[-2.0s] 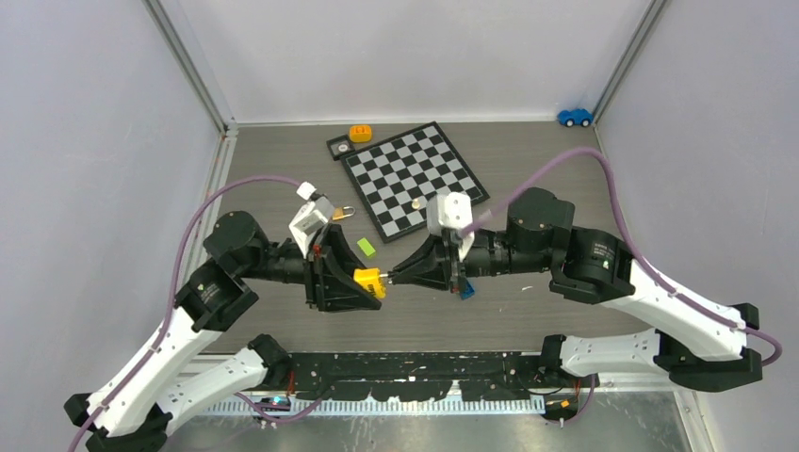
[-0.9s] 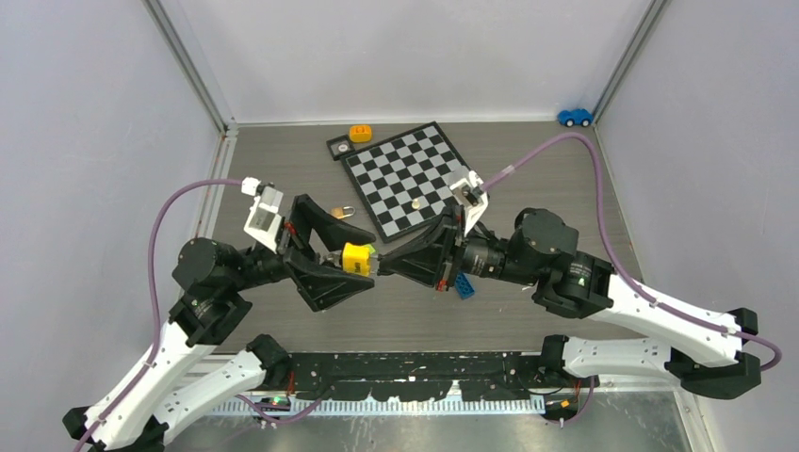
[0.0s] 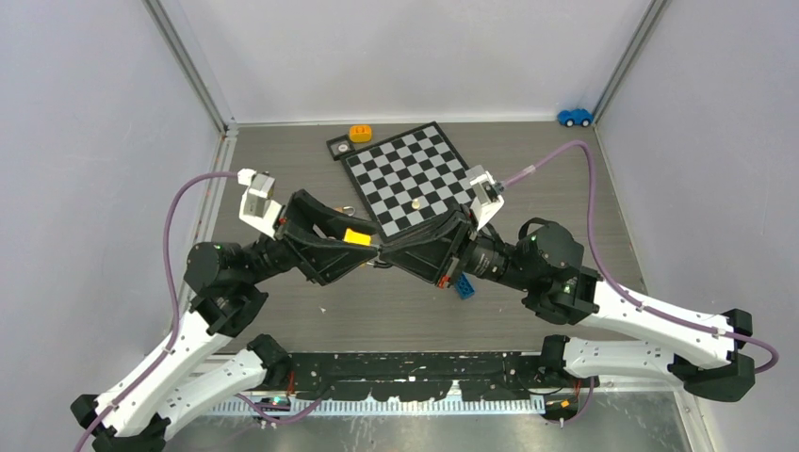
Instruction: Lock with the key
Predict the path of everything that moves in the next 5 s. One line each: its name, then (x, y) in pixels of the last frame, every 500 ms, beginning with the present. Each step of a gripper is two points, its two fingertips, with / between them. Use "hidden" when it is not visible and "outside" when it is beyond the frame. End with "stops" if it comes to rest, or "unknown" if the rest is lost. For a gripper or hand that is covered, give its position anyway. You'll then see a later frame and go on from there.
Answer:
robot's right gripper: (382, 251)/(382, 250) (381, 248)/(381, 248) (380, 250)/(380, 249) (380, 248)/(380, 247) (383, 252)/(384, 245) (400, 247)/(407, 239) (403, 243)/(411, 239) (392, 253)/(401, 250) (383, 248)/(393, 245) (386, 246)/(386, 246) (380, 253)/(381, 253)

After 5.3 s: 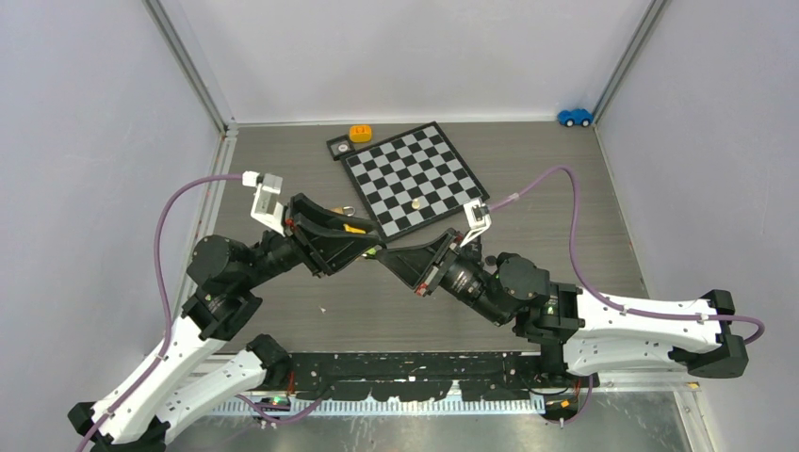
robot's left gripper: (378, 224)/(380, 235) (381, 230)/(383, 241) (383, 231)/(385, 242) (382, 231)/(383, 242) (382, 231)/(384, 242) (382, 230)/(384, 240) (381, 228)/(383, 237) (381, 222)/(384, 231) (378, 218)/(382, 226) (375, 217)/(379, 225) (371, 210)/(376, 218)
robot's right gripper: (379, 253)/(379, 253) (379, 250)/(387, 247) (383, 248)/(391, 246) (382, 253)/(390, 250) (379, 254)/(385, 251) (381, 254)/(383, 253) (377, 251)/(379, 250) (378, 244)/(381, 243) (375, 239)/(379, 238) (371, 238)/(375, 237) (368, 232)/(372, 231)

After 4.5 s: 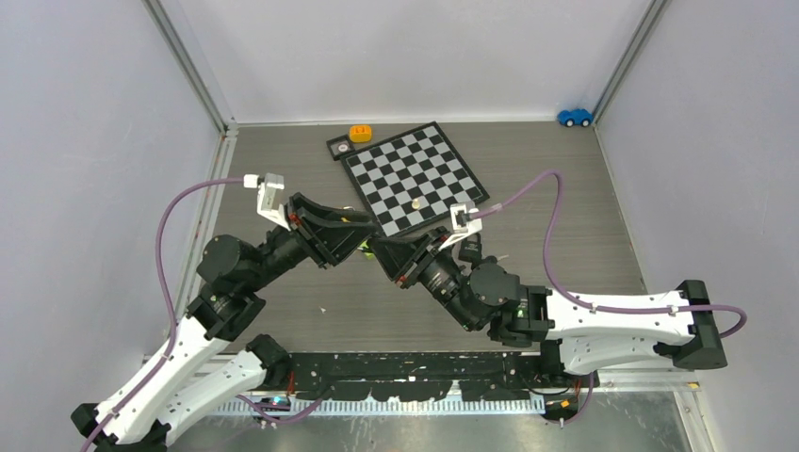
yellow padlock: (352, 234) (350, 230) (348, 227) (345, 221) (342, 213) (346, 214) (352, 219) (365, 235) (380, 255) (386, 263) (387, 269)
robot's left gripper: (375, 216)/(379, 225) (371, 210)/(376, 217) (371, 208)/(376, 216) (373, 208)/(377, 217) (368, 192)/(373, 201) (371, 192)/(376, 200) (378, 205)/(383, 213) (390, 231)/(394, 251) (398, 256)/(399, 278) (401, 262)/(401, 273) (396, 270)/(397, 281)
robot's right gripper: (371, 238)/(375, 237) (368, 231)/(372, 230) (368, 231)/(372, 231) (369, 231)/(372, 231) (361, 215)/(365, 215) (357, 206)/(361, 206) (366, 216)/(370, 216) (381, 235)/(384, 234) (401, 240)/(403, 238) (405, 242)/(407, 241) (404, 258)/(406, 257)

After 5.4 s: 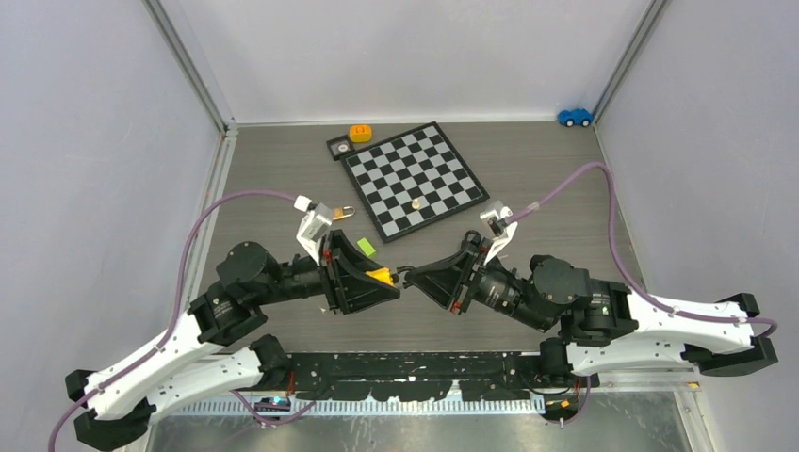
yellow padlock: (386, 276) (388, 281) (390, 285) (392, 286) (396, 283) (400, 283) (402, 282) (404, 281) (403, 279) (398, 276) (391, 280)
robot's left gripper: (397, 276)/(398, 287) (399, 282)/(400, 293) (400, 288)/(402, 298) (401, 288)/(402, 299) (400, 270)/(403, 291) (402, 272)/(403, 296) (412, 277)/(411, 299) (411, 283)/(410, 295) (412, 283)/(412, 294) (410, 282)/(410, 293) (406, 288)/(405, 298)
robot's right gripper: (409, 272)/(411, 270) (407, 277)/(409, 274) (406, 289)/(413, 281) (412, 288)/(412, 287) (418, 282)/(419, 281) (425, 284)/(426, 282) (421, 283)/(422, 282) (424, 282)/(425, 280) (421, 278)/(421, 277) (414, 274)/(415, 273) (394, 278)/(395, 277)

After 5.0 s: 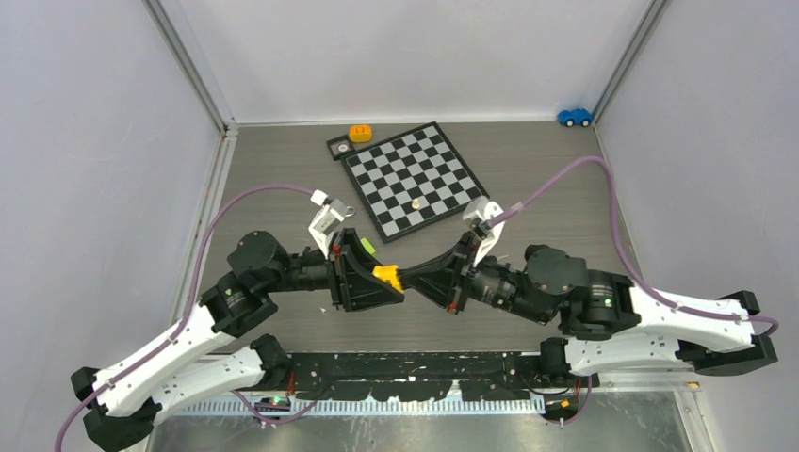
yellow padlock: (392, 278) (386, 291) (388, 292) (399, 291) (401, 287) (401, 285) (401, 288) (402, 291) (403, 303) (402, 319) (404, 320)
robot's left gripper: (407, 285)/(407, 296) (399, 299)/(400, 309) (401, 299)/(402, 309) (409, 297)/(408, 307) (411, 293)/(410, 303) (413, 292)/(412, 303) (413, 294)/(411, 305) (413, 296)/(411, 310) (415, 300)/(405, 330) (414, 309)/(409, 327) (414, 310)/(407, 337)
robot's right gripper: (398, 276)/(399, 275) (389, 289)/(390, 287) (392, 291)/(396, 285) (410, 294)/(423, 274) (424, 294)/(431, 278) (404, 298)/(411, 286) (411, 295)/(419, 278) (413, 287)/(413, 287) (417, 294)/(417, 293) (411, 312)/(412, 310) (416, 311)/(417, 310)

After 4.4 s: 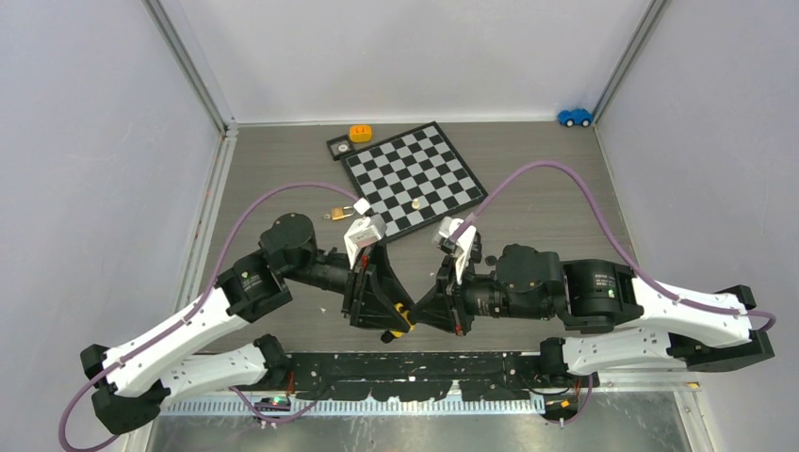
yellow padlock: (402, 318) (404, 320) (406, 321) (401, 310) (377, 261) (358, 238) stops
black-headed key: (388, 336) (390, 338) (392, 339) (391, 330) (379, 283) (371, 260) stops
robot's left gripper: (414, 309)/(409, 327) (414, 310)/(407, 337) (412, 318)/(409, 329) (410, 305)/(411, 313) (371, 252)/(377, 256) (350, 225)/(354, 227) (355, 229)/(359, 230) (355, 229)/(358, 230) (353, 228)/(356, 230) (358, 229)/(362, 231) (359, 229)/(363, 231)
robot's right gripper: (411, 312)/(412, 311) (416, 311)/(417, 310) (415, 312)/(416, 311) (413, 304)/(424, 285) (429, 285)/(441, 267) (371, 289)/(380, 276) (369, 252)/(373, 247) (363, 258)/(365, 256) (366, 258)/(370, 257) stops

